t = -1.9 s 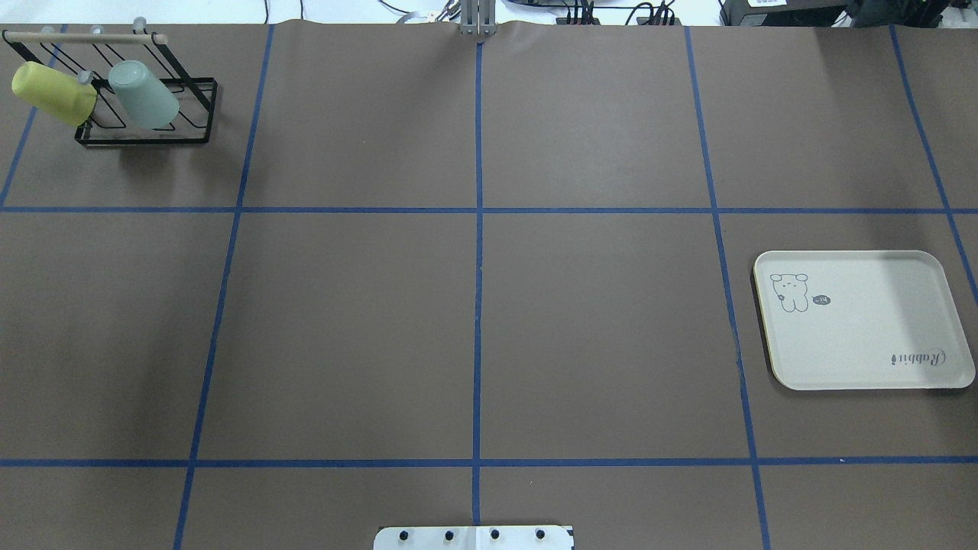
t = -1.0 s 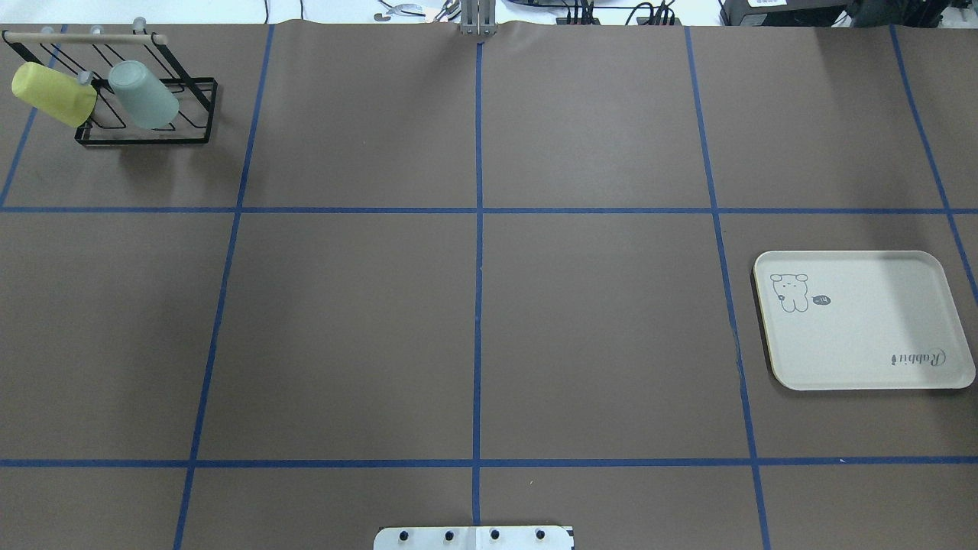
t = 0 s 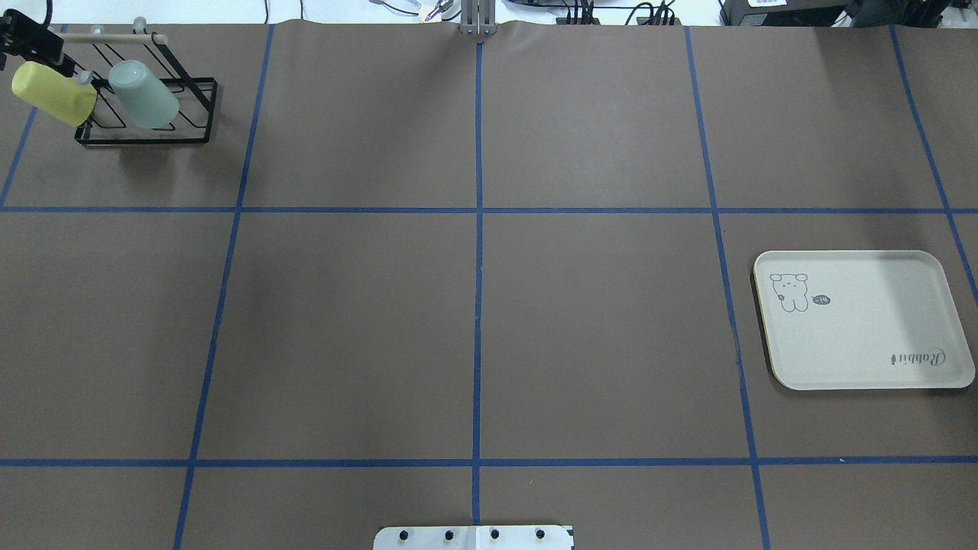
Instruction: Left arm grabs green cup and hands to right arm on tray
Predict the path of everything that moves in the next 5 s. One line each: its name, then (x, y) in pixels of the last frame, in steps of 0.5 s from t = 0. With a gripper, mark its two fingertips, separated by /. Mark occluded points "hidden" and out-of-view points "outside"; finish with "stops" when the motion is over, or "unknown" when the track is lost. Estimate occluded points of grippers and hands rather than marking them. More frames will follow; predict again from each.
pale green cup: (144, 95) (144, 95) (144, 95) (144, 95) (144, 95) (144, 95) (144, 95) (144, 95) (138, 87) (130, 74) (128, 65)
robot's left gripper: (19, 66)/(79, 72) (70, 79)/(127, 79) (82, 79)/(141, 77) (97, 84)/(157, 82) (110, 93)/(169, 92) (111, 96)/(169, 95) (116, 92)/(168, 92) (109, 87)/(161, 86) (112, 81)/(155, 81) (94, 57)/(137, 56) (84, 34)/(127, 30)

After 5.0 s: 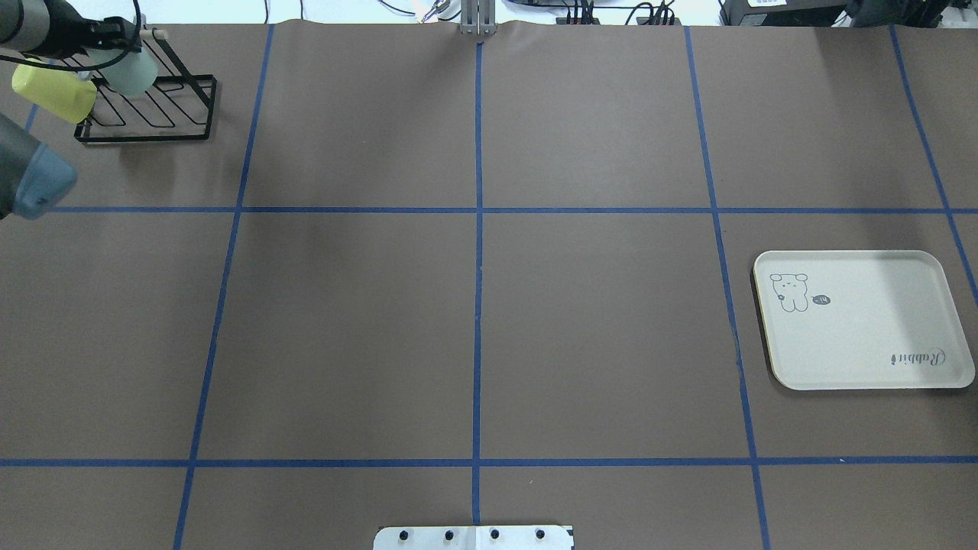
pale green cup: (124, 64) (171, 71) (218, 79) (260, 87) (286, 98) (332, 106) (388, 117) (428, 130) (440, 118) (445, 134) (453, 152)
robot's left gripper: (85, 36)/(129, 33) (79, 14)/(126, 7) (159, 47)/(198, 24) (241, 92)/(274, 61) (256, 100)/(288, 67) (291, 105)/(320, 66) (362, 128)/(389, 82) (412, 156)/(436, 99) (416, 148)/(430, 75) (418, 165)/(432, 86) (426, 187)/(443, 109)
robot's right gripper: outside outside outside (961, 120)/outside (827, 86)/(873, 100) (691, 107)/(732, 134) (603, 115)/(638, 151) (561, 101)/(575, 163) (572, 97)/(560, 173) (586, 96)/(557, 174) (580, 110)/(548, 188)

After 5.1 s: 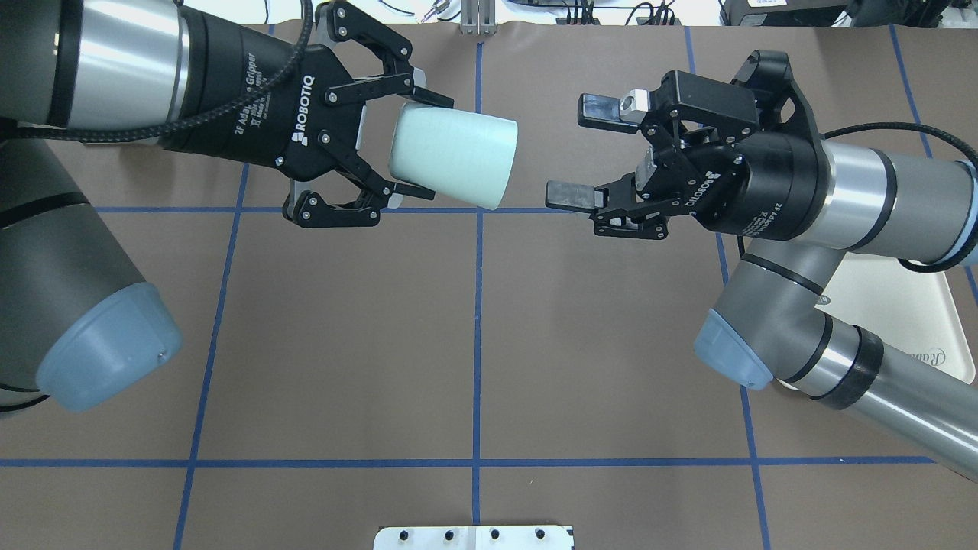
pale green cup: (454, 154) (469, 179) (499, 203) (509, 208) (512, 209) (514, 209) (517, 208) (518, 208) (522, 203) (567, 166) (659, 91)
robot's left gripper: (428, 189)/(445, 112) (440, 210)/(459, 134) (471, 236)/(492, 162) (480, 239)/(502, 166) (481, 239)/(503, 166) (485, 238)/(506, 165) (487, 237)/(508, 164) (487, 237)/(509, 164) (477, 249)/(511, 145) (474, 246)/(509, 143) (454, 225)/(500, 141)
robot's right gripper: (579, 112)/(547, 189) (579, 111)/(547, 188) (574, 119)/(545, 194) (572, 124)/(543, 198) (562, 133)/(538, 200) (548, 145)/(532, 195) (545, 154)/(533, 194) (538, 170)/(535, 181) (539, 174)/(538, 177) (578, 109)/(577, 112) (657, 42)/(657, 43)

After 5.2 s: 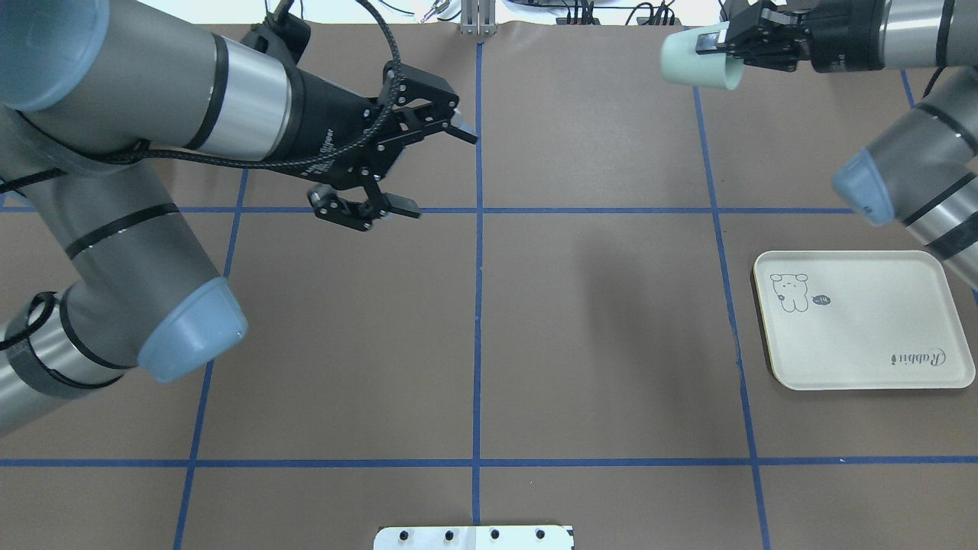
pale green cup: (701, 57) (799, 71) (884, 127) (943, 190) (924, 242) (888, 261) (881, 277) (875, 292) stops
robot's left gripper: (419, 207)/(469, 139) (297, 135)/(349, 100) (172, 109)/(232, 103) (81, 100)/(147, 108) (64, 108)/(131, 118) (30, 128)/(98, 139) (2, 141)/(71, 155) (0, 143)/(70, 157) (0, 142)/(70, 157) outside/(64, 161) outside
robot's right gripper: (695, 44)/(696, 45) (788, 68)/(789, 68) (882, 145)/(883, 144) (947, 214)/(950, 213) (900, 261)/(902, 260) (865, 272)/(867, 271) (856, 291)/(858, 290) (854, 300)/(857, 298) (853, 293)/(879, 278) (935, 217)/outside outside

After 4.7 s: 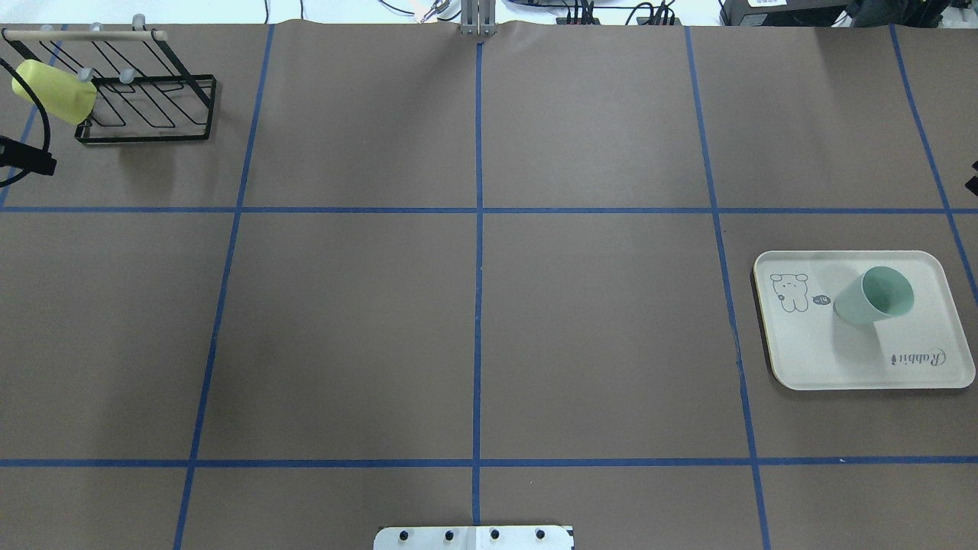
robot's left gripper: outside/(47, 168) outside outside outside outside outside outside stops
robot's right gripper: (970, 195)/outside outside outside outside outside outside outside stops

